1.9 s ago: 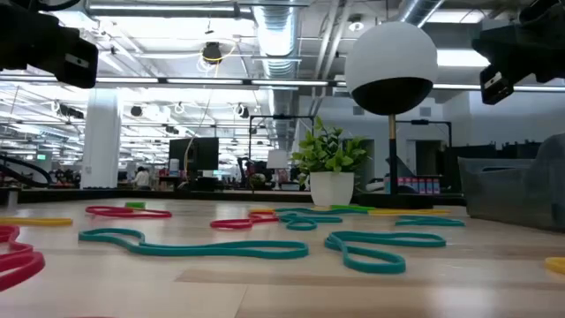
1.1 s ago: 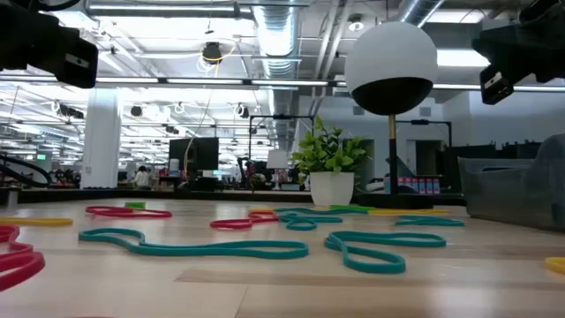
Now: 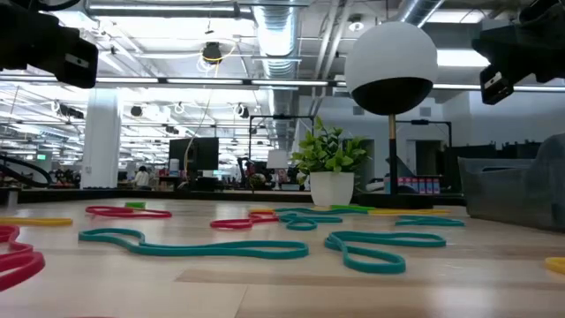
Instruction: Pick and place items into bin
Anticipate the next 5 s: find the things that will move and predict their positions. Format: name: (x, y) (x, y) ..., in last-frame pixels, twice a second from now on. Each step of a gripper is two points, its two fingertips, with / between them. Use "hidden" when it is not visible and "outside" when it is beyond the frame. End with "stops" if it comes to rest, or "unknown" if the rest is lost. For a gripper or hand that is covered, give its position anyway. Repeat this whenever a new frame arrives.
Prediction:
red rubber band: (128, 212) (128, 212) (128, 212) (128, 212) (128, 212) (128, 212) (128, 212) (129, 211) (135, 211) (170, 178) (203, 143)
robot's left gripper: (73, 33)/(55, 25) (74, 31)/(57, 21) (86, 32)/(72, 21) (128, 85)/(123, 80) (135, 108)/(134, 105) (131, 129)/(130, 126) (134, 173)/(131, 173) (126, 210)/(120, 211) (128, 218)/(128, 218) (204, 132)/(204, 132) (205, 139)/(205, 139)
robot's right gripper: (479, 41)/(473, 46) (479, 41)/(473, 46) (479, 41)/(473, 46) (479, 41)/(473, 46) (479, 37)/(473, 42) (442, 22)/(439, 27) (358, 48)/(359, 52) (335, 79)/(337, 82) (335, 76)/(336, 79) (315, 72)/(317, 76) (265, 96)/(267, 100)

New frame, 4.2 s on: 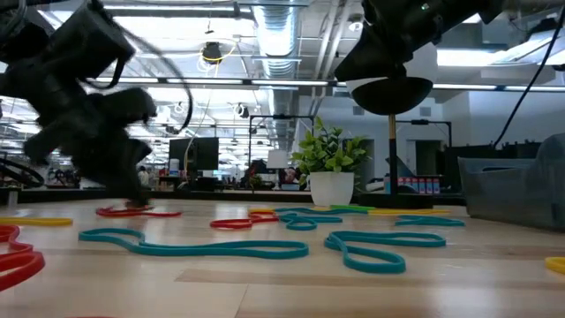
red rubber band: (138, 211) (192, 155) (203, 142) (202, 139) (201, 137) (203, 125) (214, 132) (232, 151) (250, 171) (336, 125) (476, 132)
robot's left gripper: (156, 198)/(155, 198) (212, 122)/(212, 122) (208, 136)/(208, 136) (213, 127)/(213, 127) (219, 105)/(219, 105) (221, 99)/(221, 99) (222, 104)/(222, 104) (222, 105)/(222, 105) (221, 116)/(220, 115) (216, 128)/(215, 128) (215, 128)/(215, 128)
robot's right gripper: (335, 76)/(336, 79) (288, 84)/(290, 88) (256, 91)/(257, 95) (230, 110)/(232, 113) (233, 115)/(235, 119) (228, 105)/(230, 110) (228, 105)/(230, 110) (229, 108)/(229, 108) (247, 137)/(247, 137) (337, 110)/(337, 111) (512, 119)/(512, 119)

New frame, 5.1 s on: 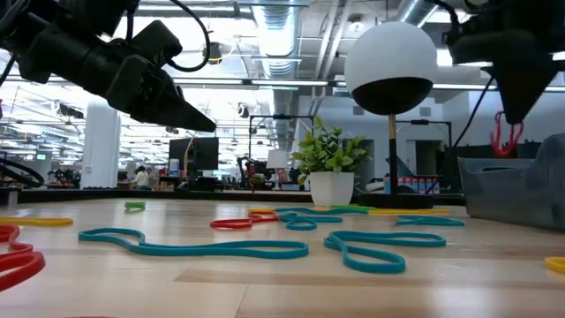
robot's left gripper: (215, 128)/(215, 128) (216, 127)/(215, 127) (183, 62)/(184, 59) (132, 58)/(131, 52) (140, 82)/(137, 76) (140, 42)/(136, 34) (137, 43)/(131, 35) (145, 53)/(139, 45) (151, 77)/(147, 71) (148, 99)/(149, 94) (158, 169)/(160, 168)
robot's right gripper: (516, 125)/(517, 125) (545, 147)/(549, 142) (519, 103)/(521, 102) (452, 15)/(452, 22) (466, 9)/(459, 22) outside/(484, 3) (505, 8)/(491, 20) (493, 20)/(481, 30) (493, 19)/(481, 29) (494, 6)/(482, 17) (471, 8)/(463, 17)

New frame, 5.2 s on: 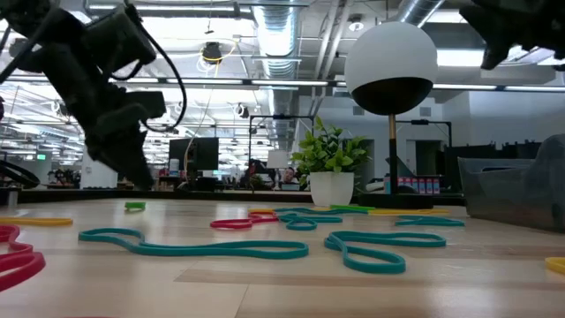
green rubber band: (135, 206) (135, 206) (133, 207) (217, 121) (249, 88) (248, 90) (252, 96) (279, 115) (305, 134) (397, 132) (486, 136)
robot's left gripper: (146, 189)/(149, 188) (134, 208)/(135, 209) (140, 208)/(140, 208) (239, 81)/(239, 81) (240, 57)/(240, 57) (245, 74)/(245, 74) (247, 75)/(247, 75) (244, 87)/(244, 87) (241, 103)/(241, 100) (222, 126)/(222, 124) (222, 126)/(221, 124)
robot's right gripper: outside/(460, 9) outside/(429, 12) (404, 33)/(397, 51) (349, 48)/(347, 61) (250, 77)/(254, 80) (238, 80)/(240, 83) (239, 82)/(240, 84) (242, 91)/(242, 91) (269, 123)/(269, 123) (385, 117)/(385, 117) (474, 134)/(475, 134)

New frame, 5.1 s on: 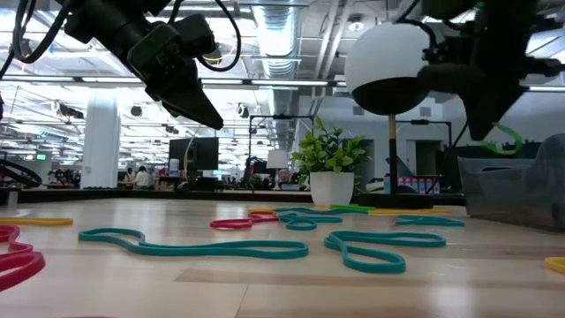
green rubber band: (498, 140) (502, 174) hidden hidden hidden hidden hidden hidden hidden hidden hidden
green rubber band: (353, 208) (353, 208) (353, 208) (353, 208) (353, 208) (353, 208) (353, 208) (378, 170) (403, 131) (463, 97) (522, 115)
robot's left gripper: (222, 126)/(221, 124) (222, 126)/(221, 124) (222, 126)/(221, 124) (222, 126)/(222, 124) (222, 127)/(221, 125) (219, 130)/(218, 128) (219, 131)/(218, 129) (218, 131)/(218, 129) (218, 131)/(218, 129) (211, 137)/(211, 135) (212, 137)/(211, 135)
robot's right gripper: (477, 142)/(478, 142) (502, 170)/(505, 169) (503, 166)/(513, 163) (414, 117)/(420, 116) (361, 160)/(365, 160) (345, 206)/(349, 205) (341, 211)/(346, 210) (343, 212)/(343, 212) (403, 133)/(403, 133) (461, 88)/(461, 88) (534, 130)/(534, 130)

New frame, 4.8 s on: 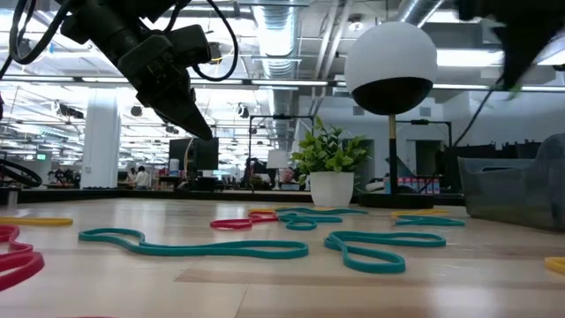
green rubber band: (510, 87) (539, 157) hidden hidden hidden hidden hidden hidden hidden hidden hidden
teal rubber band: (321, 211) (321, 211) (321, 211) (321, 211) (321, 211) (321, 211) (320, 208) (318, 202) (396, 192) (495, 180) hidden
robot's left gripper: (211, 138)/(210, 136) (214, 135)/(214, 133) (215, 134)/(215, 132) (216, 133)/(216, 131) (216, 133)/(216, 131) (219, 131)/(219, 128) (218, 131)/(218, 129) (217, 132)/(217, 130) (212, 137)/(212, 135) (211, 138)/(210, 136) (214, 135)/(214, 133)
robot's right gripper: (512, 91)/(512, 91) (548, 160)/(550, 160) (543, 165)/(546, 164) (431, 79)/(433, 82) (384, 108)/(388, 112) (325, 169)/(327, 169) (314, 214)/(316, 213) (317, 205)/(317, 205) (422, 102)/(422, 102) (542, 126)/(542, 126) (562, 161)/(563, 158)

